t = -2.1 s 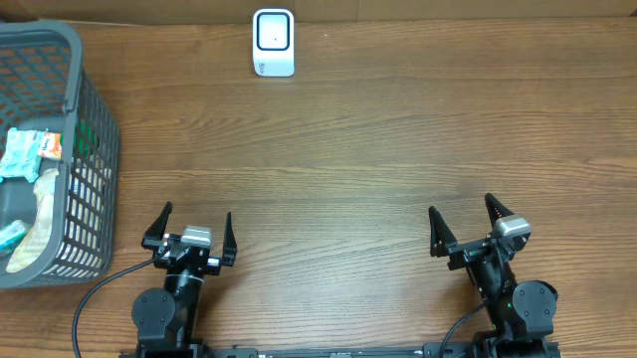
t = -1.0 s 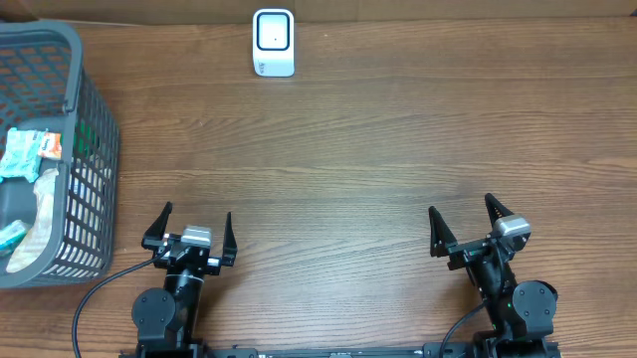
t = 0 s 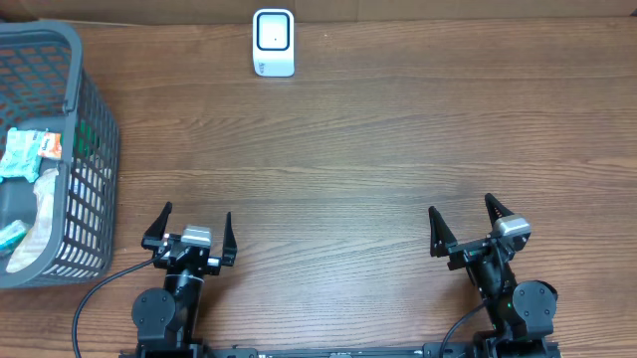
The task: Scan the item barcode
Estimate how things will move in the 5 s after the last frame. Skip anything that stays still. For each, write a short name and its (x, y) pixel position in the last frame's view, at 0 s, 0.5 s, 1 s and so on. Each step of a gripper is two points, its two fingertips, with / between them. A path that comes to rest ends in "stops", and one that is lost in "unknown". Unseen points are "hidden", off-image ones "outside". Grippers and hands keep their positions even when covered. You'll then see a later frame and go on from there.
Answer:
green-lidded jar: (82, 142) (82, 142) (82, 142) (82, 142) hidden hidden (82, 142) (82, 142) (82, 142) (82, 142) (71, 133)
robot's left gripper: (171, 202)/(226, 210) (169, 204)/(224, 209) (160, 201)/(217, 204) (154, 166)/(213, 167) (171, 135)/(225, 129) (135, 85)/(184, 66) outside (23, 156)/(50, 113) (48, 136)/(84, 103) (64, 152)/(97, 124) (73, 148)/(95, 129)

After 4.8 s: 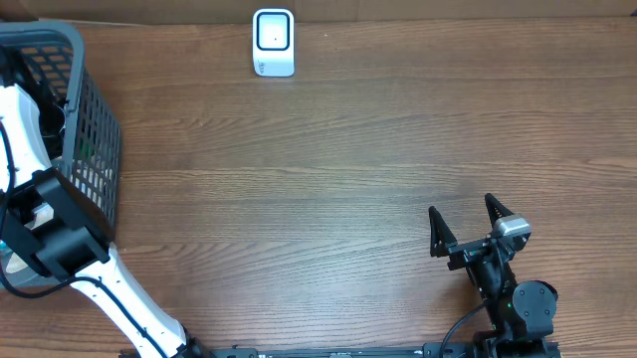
green-lidded jar: (82, 142) (59, 123) (37, 77) (188, 118) (319, 161) (324, 165) stops
robot's left gripper: (72, 146)/(94, 128) (55, 131)/(78, 111) outside/(20, 37) (213, 71)/(248, 65) (312, 138)/(341, 139) (304, 148)/(348, 146) (265, 97)/(316, 86) (1, 137)/(50, 84) outside outside/(27, 172) (31, 205)/(68, 178)

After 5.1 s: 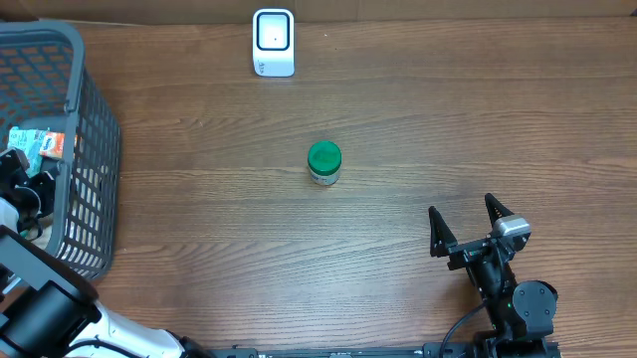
cream plastic pouch: (44, 220) (44, 220) (26, 190) (17, 165) (38, 140) (143, 145) (244, 167) (277, 181) (280, 185) stops
robot's left gripper: (36, 206)/(71, 181) (60, 198)/(60, 197) (25, 176)/(25, 176) outside outside (143, 94)/(144, 94) (243, 137)/(243, 136) (241, 153)/(278, 125) (74, 78)/(125, 41) outside/(6, 103) (26, 156)/(43, 123)

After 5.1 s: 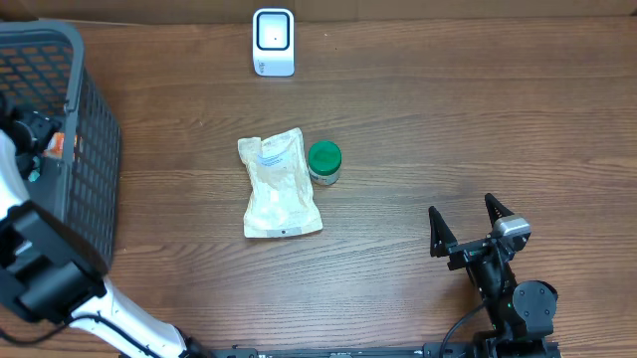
orange tissue pack: (58, 145) hidden hidden (105, 71) (282, 125) (356, 157) (362, 171) (357, 175) stops
robot's left gripper: (36, 158)/(51, 127) (63, 163)/(76, 136) (71, 148)/(72, 147) (28, 77)/(30, 75) (299, 129)/(301, 129) (364, 151)/(365, 152) (358, 163)/(379, 168) (309, 85)/(336, 84) (56, 81)/(79, 61) outside (22, 163)/(48, 148)

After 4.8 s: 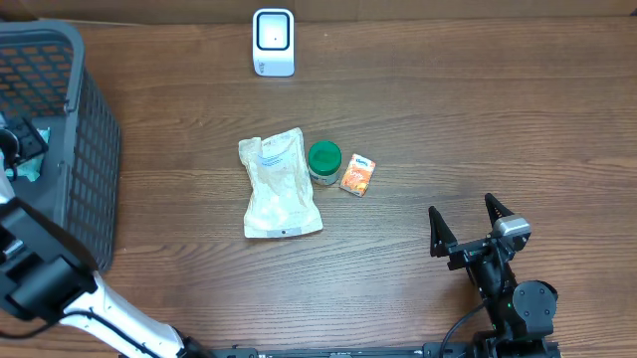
flat teal packet: (23, 154) (23, 156) (25, 159) (33, 163) (35, 164) (35, 164) (35, 165) (36, 166) (4, 121) (108, 79) (202, 163)
robot's left gripper: (10, 156)/(36, 140) (25, 163)/(47, 152) (40, 165)/(40, 165) outside outside/(8, 92) (32, 163)/(55, 145) (41, 177)/(61, 163) (55, 182)/(56, 181) outside (128, 95)/(129, 95) (210, 163)/(210, 163)

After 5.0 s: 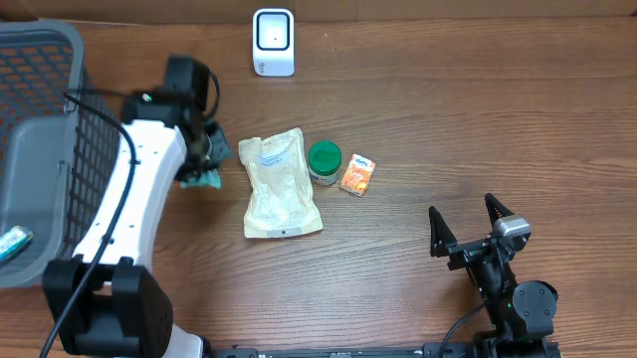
flat teal packet: (202, 163) (228, 186) stops
robot's left gripper: (210, 163)/(210, 163) (221, 189)/(242, 176) (155, 110)/(195, 88) outside/(28, 117) outside/(29, 166) (10, 215)/(55, 181) outside/(52, 191) outside/(50, 220) outside/(35, 230) (17, 242)/(39, 233) (36, 245)/(37, 244)

